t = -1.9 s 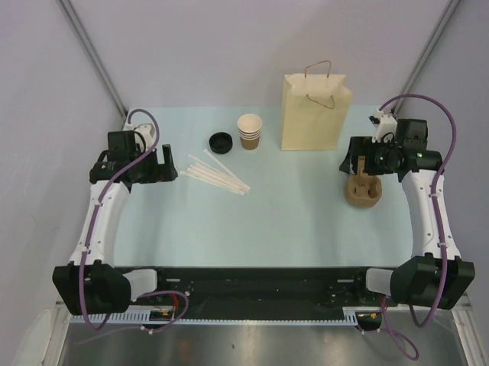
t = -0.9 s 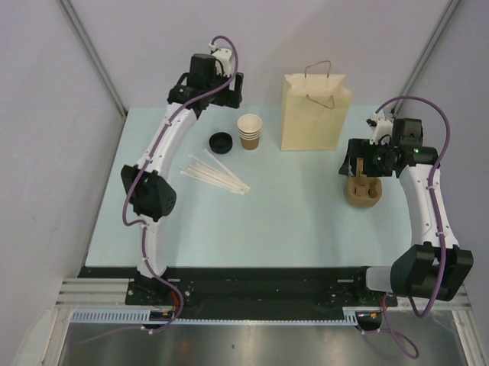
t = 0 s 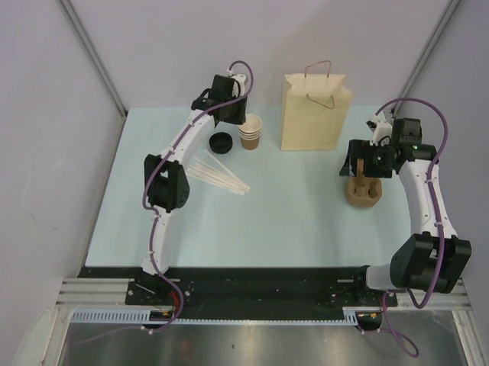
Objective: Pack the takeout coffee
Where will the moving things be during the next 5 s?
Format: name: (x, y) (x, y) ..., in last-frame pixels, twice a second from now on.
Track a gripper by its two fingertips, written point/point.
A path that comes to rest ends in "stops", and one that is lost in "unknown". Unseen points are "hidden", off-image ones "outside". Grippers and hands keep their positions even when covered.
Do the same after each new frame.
single brown paper cup: (250, 129) (248, 128) (247, 130) (249, 131) (249, 131) (248, 131) (252, 134) (256, 137) stops
stack of paper cups: (250, 135) (248, 134) (248, 136) (249, 137) (248, 137) (246, 137) (251, 141) (256, 144) stops
robot's left gripper: (240, 119)/(246, 121) (238, 121)/(246, 123) (237, 119)/(245, 121) (237, 121)/(243, 122) (240, 122)/(240, 122) (239, 122)/(239, 122) (245, 120)/(245, 120) (246, 126)/(246, 126) (248, 126)/(248, 126) (248, 126)/(248, 126) (240, 129)/(247, 127)
robot's right gripper: (341, 173)/(365, 174) (341, 174)/(364, 175) (340, 174)/(364, 175) (340, 174)/(363, 176) (340, 174)/(363, 176) (340, 174)/(363, 176) (327, 163)/(346, 163) (273, 136)/(285, 125) (248, 143)/(254, 133) (249, 139)/(250, 137) (252, 134)/(252, 134)

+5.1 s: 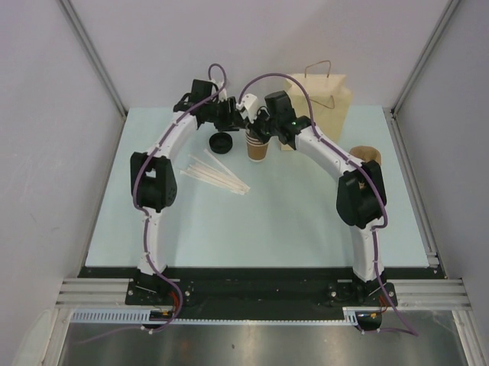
single brown paper cup: (257, 137) (258, 133) (258, 128) (259, 116) (255, 175) (256, 200) (256, 208) (257, 212) stops
robot's left gripper: (239, 129)/(247, 127) (237, 135)/(244, 132) (235, 132)/(245, 128) (216, 118)/(233, 112) (189, 130)/(210, 130) (187, 135)/(209, 137) (187, 135)/(209, 137) (187, 135)/(209, 137) (203, 123)/(219, 130) (224, 135)/(230, 140) (227, 142)/(233, 145)
robot's right gripper: (251, 134)/(251, 134) (252, 129)/(252, 129) (254, 124)/(254, 124) (253, 112)/(253, 112) (248, 179)/(248, 179) (250, 199)/(250, 199) (249, 205)/(249, 204) (241, 223)/(250, 203) (248, 178)/(266, 158) (276, 156)/(296, 146) (274, 158)/(294, 148)

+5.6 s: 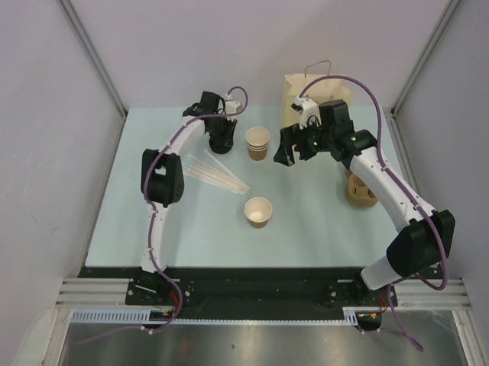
robot's left gripper: (230, 144)/(233, 145) (228, 145)/(232, 146) (231, 146)/(231, 146) (228, 144)/(228, 144) (223, 145)/(224, 146) (217, 142)/(224, 146) (202, 122)/(208, 125) (204, 135)/(210, 137) stops
robot's right gripper: (275, 159)/(294, 149) (274, 159)/(293, 150) (273, 160)/(291, 152) (270, 163)/(287, 155) stops

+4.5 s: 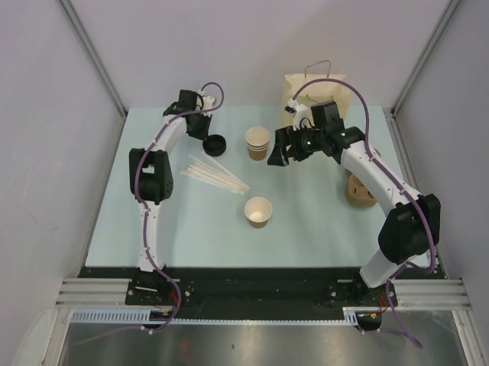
single black lid: (214, 144) (214, 144) (214, 143) (213, 142) (214, 137) (221, 138) (235, 164) (245, 197) (247, 203) (257, 175) (252, 171)
robot's left gripper: (205, 138)/(208, 139) (204, 138)/(207, 139) (204, 139)/(207, 139) (206, 139)/(206, 139) (206, 134)/(206, 134) (211, 127)/(211, 127) (239, 163)/(239, 163) (250, 189)/(250, 189) (253, 199)/(253, 199) (212, 146)/(218, 152) (217, 143)/(226, 155)
robot's right gripper: (269, 162)/(286, 155) (269, 162)/(286, 155) (269, 162)/(286, 155) (269, 162)/(286, 156) (268, 159)/(285, 153) (277, 148)/(293, 135) (278, 184)/(283, 146) (255, 222)/(247, 188) (252, 209)/(249, 199) (261, 181)/(262, 175) (251, 175)/(252, 174)

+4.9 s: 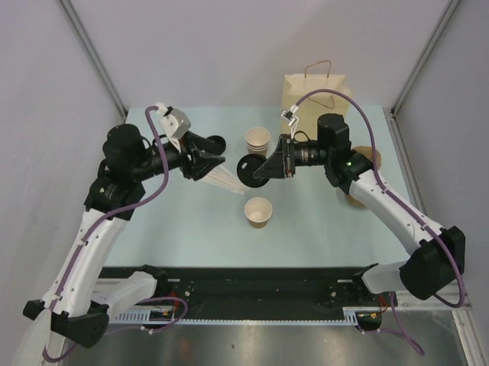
single black lid: (253, 171) (250, 173) (251, 169) (251, 170) (253, 171) (255, 175) (259, 196) (258, 208) stops
robot's left gripper: (215, 143)/(225, 157) (228, 155)/(233, 162) (238, 153)/(242, 160) (244, 158)/(246, 162) (244, 161)/(244, 162) (247, 165)/(247, 165) (256, 185)/(256, 185) (254, 198)/(254, 198) stops
robot's right gripper: (254, 174)/(255, 173) (250, 176)/(250, 175) (250, 172)/(251, 171) (251, 172)/(252, 172) (252, 172)/(253, 172) (256, 170)/(261, 170) (284, 176)/(294, 176) (296, 180)/(307, 182) (301, 170)/(313, 173) stops

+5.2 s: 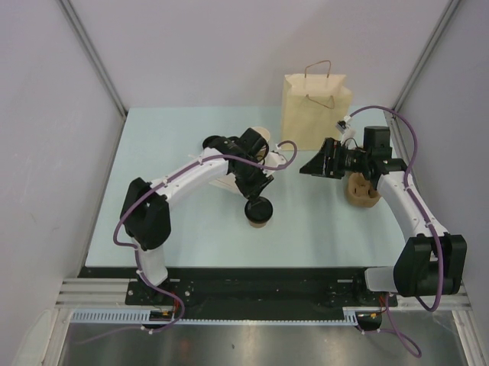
robot's left gripper: (253, 195)/(256, 200) (239, 178)/(246, 186) (250, 211)/(250, 211) (257, 209)/(257, 209) (255, 208)/(255, 208) (255, 211)/(255, 211) (254, 211)/(254, 211) (253, 207)/(253, 207) (257, 213)/(257, 213) (257, 215)/(257, 215) (256, 199)/(259, 199)
robot's right gripper: (301, 170)/(312, 173) (290, 179)/(299, 178) (272, 203)/(272, 203) (261, 204)/(261, 205) (260, 208)/(260, 208) (259, 208)/(259, 208) (259, 207)/(259, 207) (255, 197)/(256, 198) (253, 198)/(254, 198) (254, 200)/(255, 201) (249, 185)/(252, 189)

